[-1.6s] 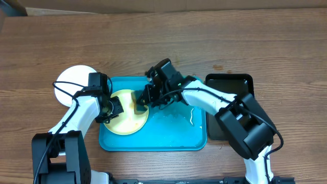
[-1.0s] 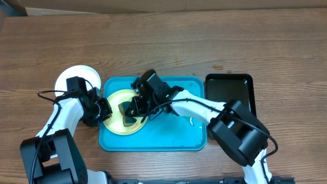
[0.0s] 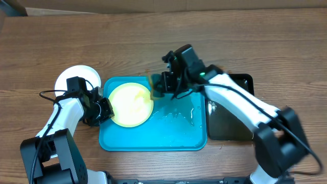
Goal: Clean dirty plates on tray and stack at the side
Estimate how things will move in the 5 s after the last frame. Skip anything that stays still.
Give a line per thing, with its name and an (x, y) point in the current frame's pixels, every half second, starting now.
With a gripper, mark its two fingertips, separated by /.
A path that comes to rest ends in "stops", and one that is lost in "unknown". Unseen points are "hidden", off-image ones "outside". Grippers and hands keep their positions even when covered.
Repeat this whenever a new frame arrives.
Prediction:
yellow plate: (130, 105) (128, 108) (126, 112) (125, 113) (125, 113) (125, 112) (124, 112) (129, 111) (131, 110) (134, 109) (133, 89)
green and yellow sponge: (156, 86) (188, 98) (220, 111) (233, 116) stops
robot's left gripper: (113, 115)/(113, 115) (108, 117)/(117, 111) (109, 117)/(119, 112) (109, 117)/(121, 112) (107, 115)/(119, 109) (106, 114)/(118, 109) (100, 116)/(114, 110) (104, 117)/(115, 112) (109, 112)/(117, 108) (113, 116)/(116, 115) (107, 95)/(107, 95)
robot's right gripper: (156, 88)/(156, 88) (226, 101)/(227, 101) (223, 116)/(242, 119) (226, 124)/(242, 127) (225, 112)/(236, 114) (219, 111)/(242, 116) stops

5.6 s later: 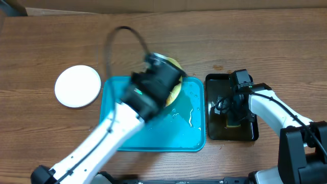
yellow plate: (164, 82) (166, 76) (143, 75) (72, 73) (72, 83) (78, 86) stops
robot's left gripper: (140, 78)/(140, 78) (151, 72)/(151, 72) (129, 68)/(129, 68) (46, 91)/(46, 91) (52, 96)/(58, 88) (66, 89)/(80, 74) (89, 73)/(109, 64) stops
robot's right gripper: (219, 111)/(242, 116) (219, 111)/(242, 116) (219, 111)/(242, 116) (219, 111)/(242, 116) (219, 111)/(242, 116) (219, 111)/(242, 116) (219, 111)/(242, 116) (225, 93)/(250, 99) (289, 98)/(320, 108) (269, 96)/(301, 97) (246, 100)/(273, 99)

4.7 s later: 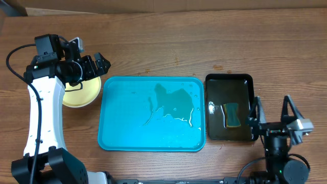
robot's left gripper: (89, 73)/(109, 64) (89, 73)/(109, 64) (89, 73)/(109, 64) (89, 73)/(109, 64) (87, 70)/(110, 63) (79, 77)/(111, 78) (75, 87)/(109, 92) (71, 101)/(100, 99) (83, 112)/(107, 105) stops
robot's right gripper: (256, 97)/(285, 96) (242, 103)/(267, 103) stops

